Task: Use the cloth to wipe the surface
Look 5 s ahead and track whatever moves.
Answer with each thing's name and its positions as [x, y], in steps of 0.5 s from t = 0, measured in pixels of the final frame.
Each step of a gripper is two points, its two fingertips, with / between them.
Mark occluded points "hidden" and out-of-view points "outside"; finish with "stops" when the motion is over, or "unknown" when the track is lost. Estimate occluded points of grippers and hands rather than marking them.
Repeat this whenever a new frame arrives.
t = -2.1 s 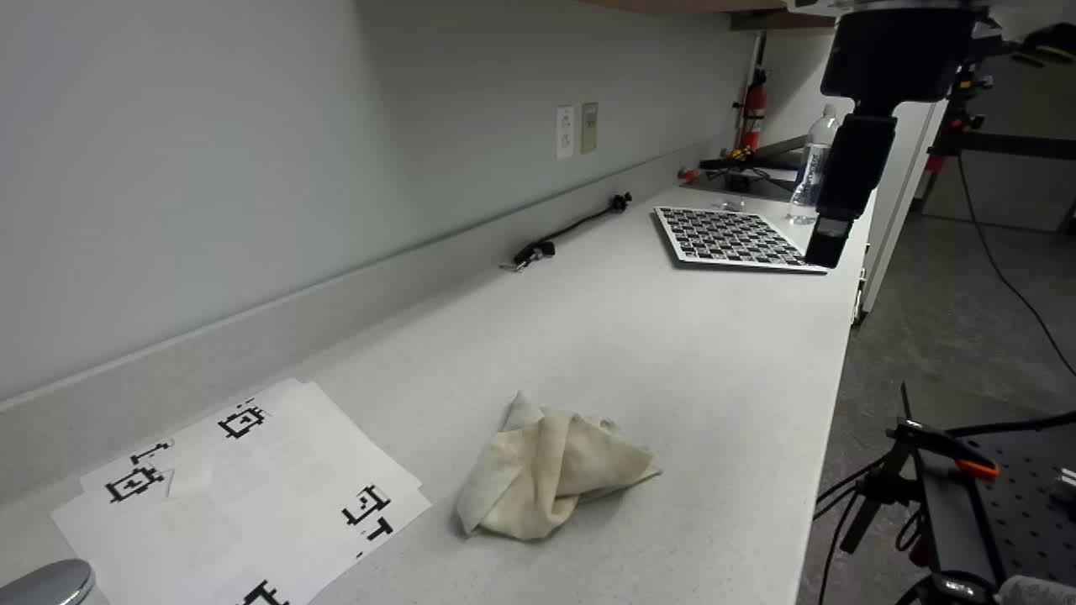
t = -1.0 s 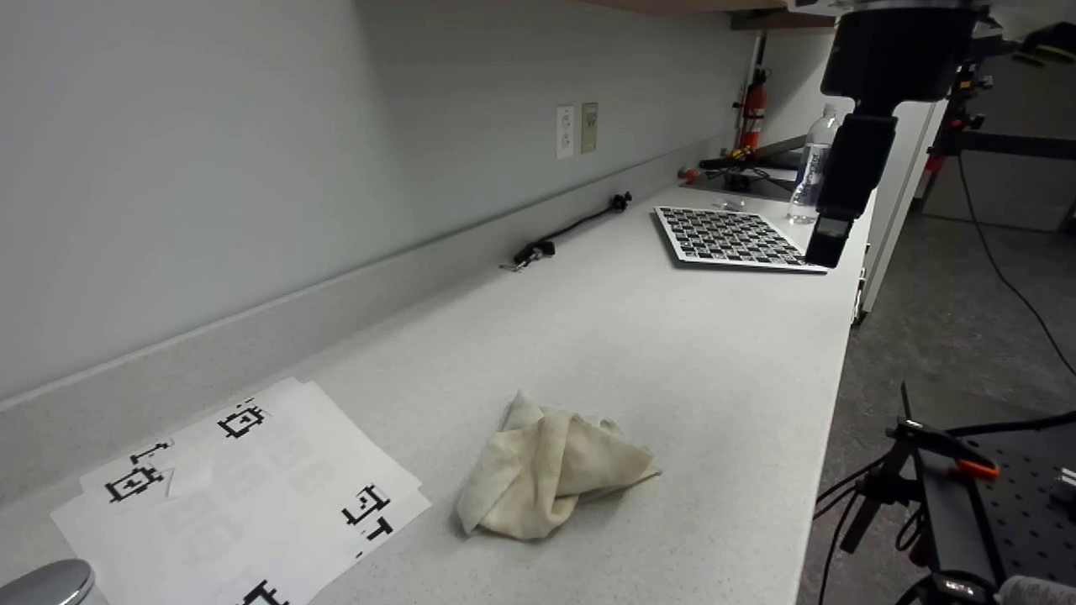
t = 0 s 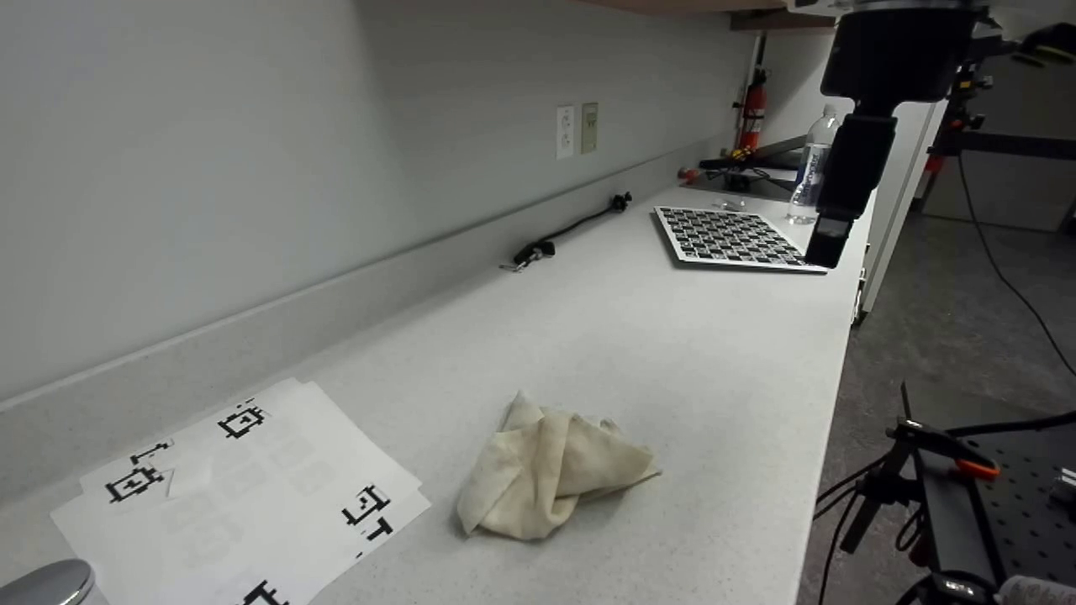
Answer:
gripper: [829, 233]/[819, 261] [826, 231]/[818, 260] [746, 201]/[726, 223] [745, 201]/[725, 223] [713, 240]/[696, 271] [643, 306]/[626, 352] [577, 361]/[554, 417] [567, 365]/[543, 421] [553, 368]/[532, 408] [541, 427]/[536, 436] [547, 474]/[547, 474]

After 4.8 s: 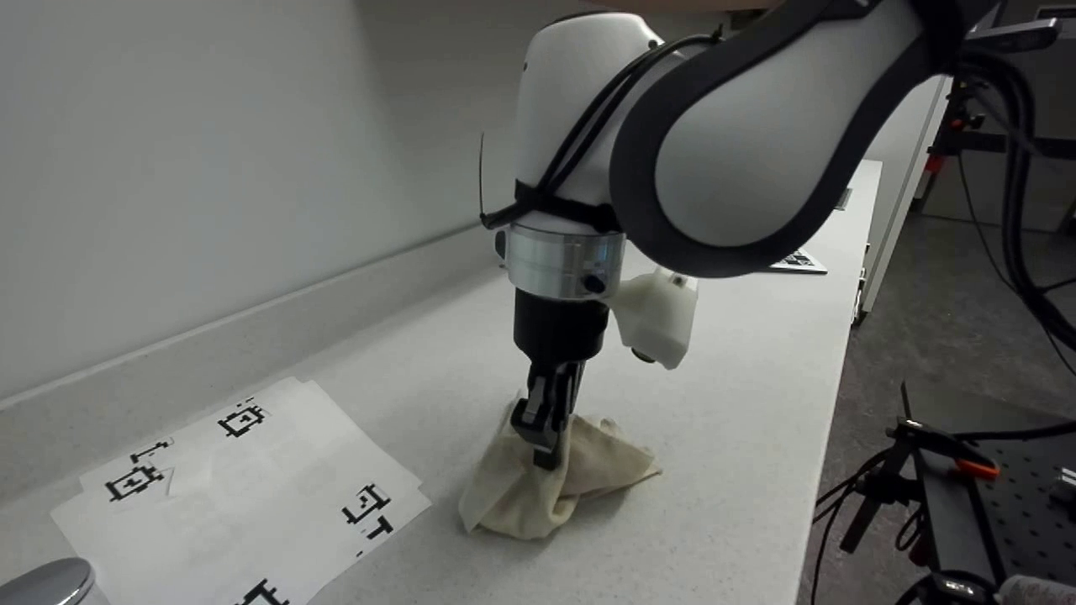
beige cloth: [548, 469] [545, 459] [548, 427] [566, 380] [587, 353] [563, 387] [539, 445] [527, 496] [540, 458] [554, 420] [576, 371]
gripper: [545, 462]/[545, 463] [542, 473]/[541, 474] [545, 434]/[545, 435] [561, 384]/[560, 385] [584, 357]/[584, 357] [567, 377]/[566, 377] [517, 451]/[516, 452] [517, 585]/[516, 585] [524, 595]/[524, 596] [535, 462]/[534, 463] [566, 375]/[566, 375]

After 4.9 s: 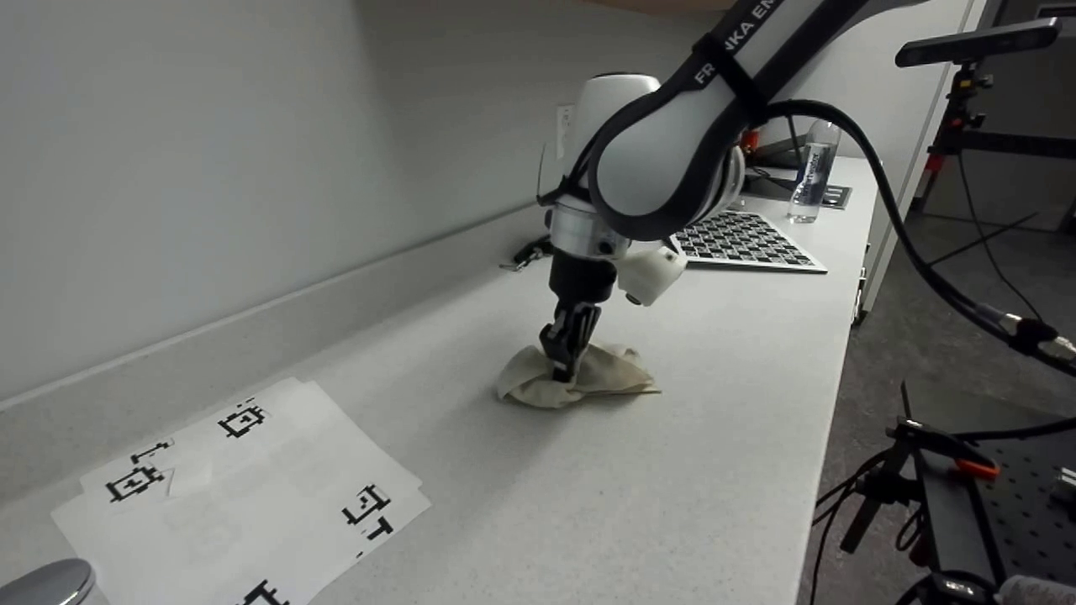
beige cloth: [573, 375] [595, 346] [573, 397] [565, 497] [571, 545] [563, 491] [571, 405] [582, 373] [567, 406] [560, 503] [563, 529]
gripper: [562, 383]/[561, 383] [590, 348]/[590, 348] [567, 390]/[567, 390] [539, 531]/[539, 531] outside [552, 534]/[552, 535] [562, 410]/[562, 411] [576, 373]/[576, 373] [562, 414]/[562, 414] [548, 536]/[548, 537] [552, 577]/[552, 577]

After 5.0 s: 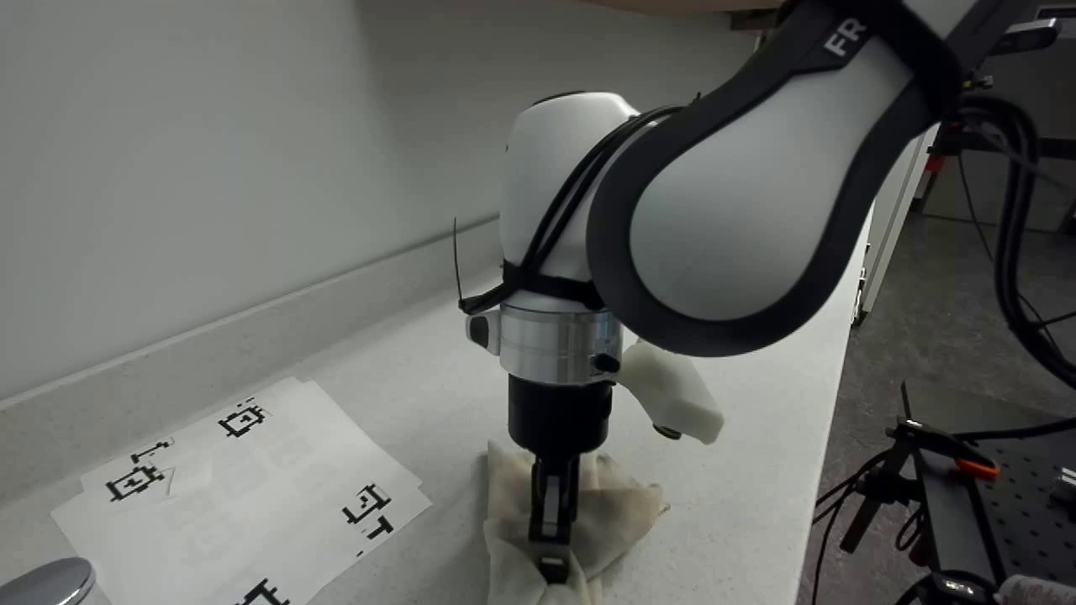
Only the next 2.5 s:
gripper: [552, 577]/[552, 577] [548, 518]/[548, 519] [557, 461]/[557, 461] [578, 388]/[580, 411] [613, 322]/[619, 366] [645, 298]/[650, 336]

